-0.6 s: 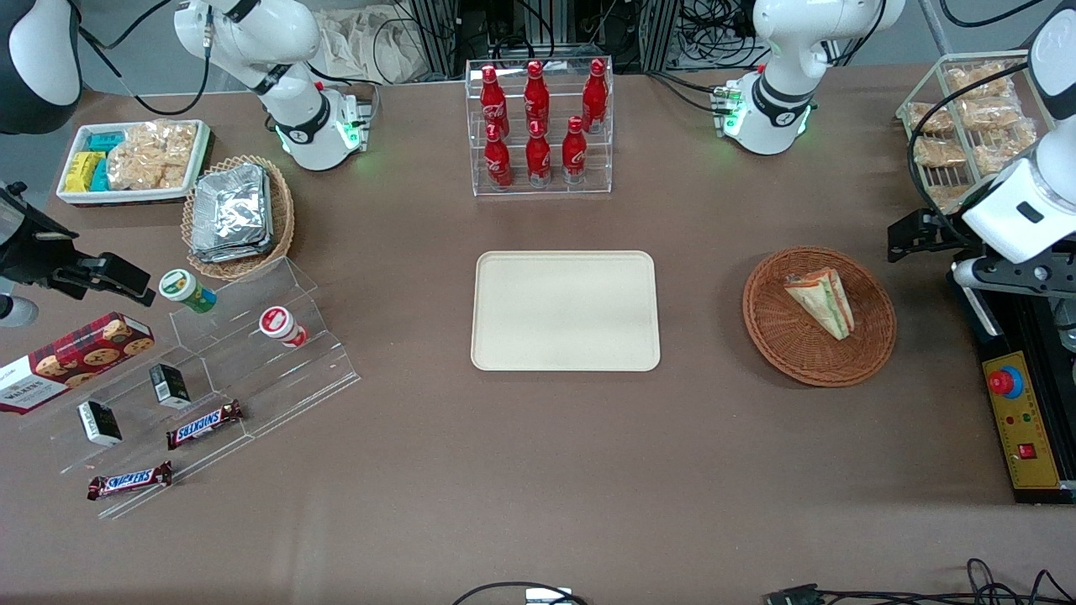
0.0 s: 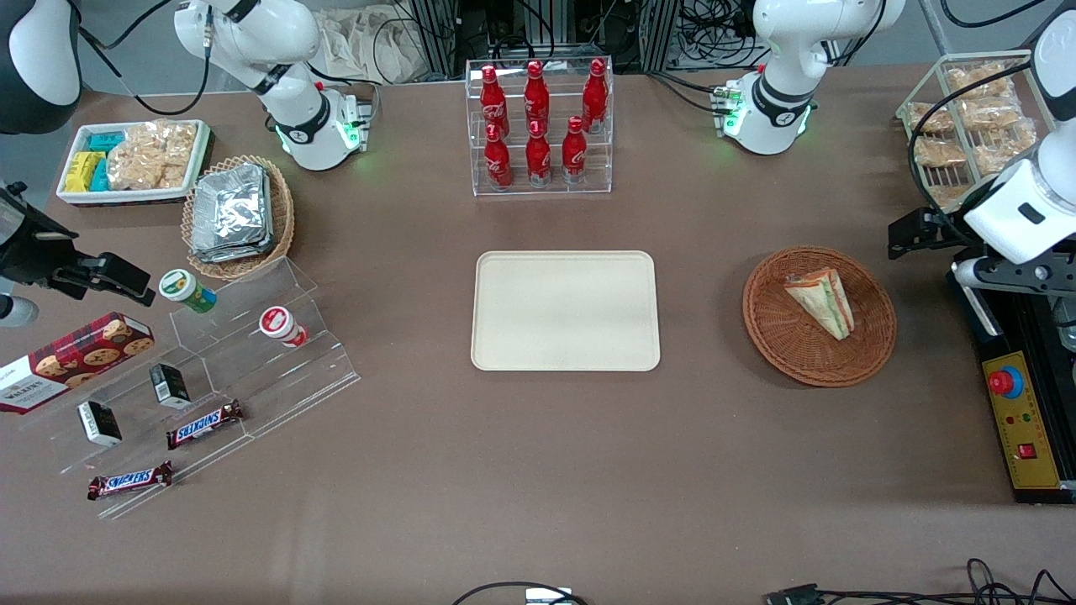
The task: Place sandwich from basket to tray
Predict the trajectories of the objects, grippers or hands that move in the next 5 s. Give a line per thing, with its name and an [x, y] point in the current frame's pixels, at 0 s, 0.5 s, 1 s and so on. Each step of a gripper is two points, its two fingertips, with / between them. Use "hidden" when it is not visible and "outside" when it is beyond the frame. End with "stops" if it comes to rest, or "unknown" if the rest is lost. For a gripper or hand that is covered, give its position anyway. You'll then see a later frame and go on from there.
wrapped triangular sandwich: [822, 301] [822, 301] [822, 301] [822, 301] [822, 301] [822, 301] [823, 301] [830, 303] [837, 304] [769, 299] [710, 288]
gripper: [893, 254]/[963, 260] [880, 283]/[942, 276] [865, 291]/[918, 280] [841, 294]/[888, 281] [820, 297]/[863, 284] [808, 301]/[849, 288] [807, 303]/[836, 294] [818, 303]/[831, 299] [836, 294]/[844, 293] [769, 287]/[778, 288] [708, 271]/[717, 273]

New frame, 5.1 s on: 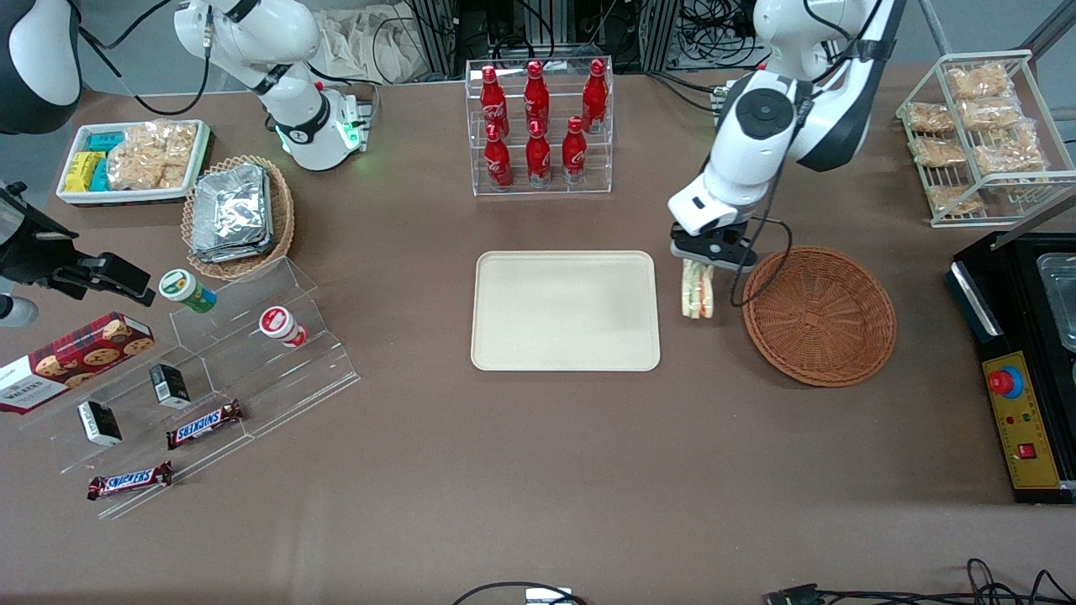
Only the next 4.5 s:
wrapped triangular sandwich: [698, 286] [668, 295] [642, 302] [622, 304] stops
gripper: [696, 268]/[704, 270] [654, 274]/[662, 275] [637, 284]/[645, 285] [617, 290]/[625, 292] [614, 293]/[622, 295] [606, 307]/[644, 313] [654, 351]/[703, 343] [689, 368]/[738, 353] [714, 367]/[764, 353] [793, 335]/[849, 326]

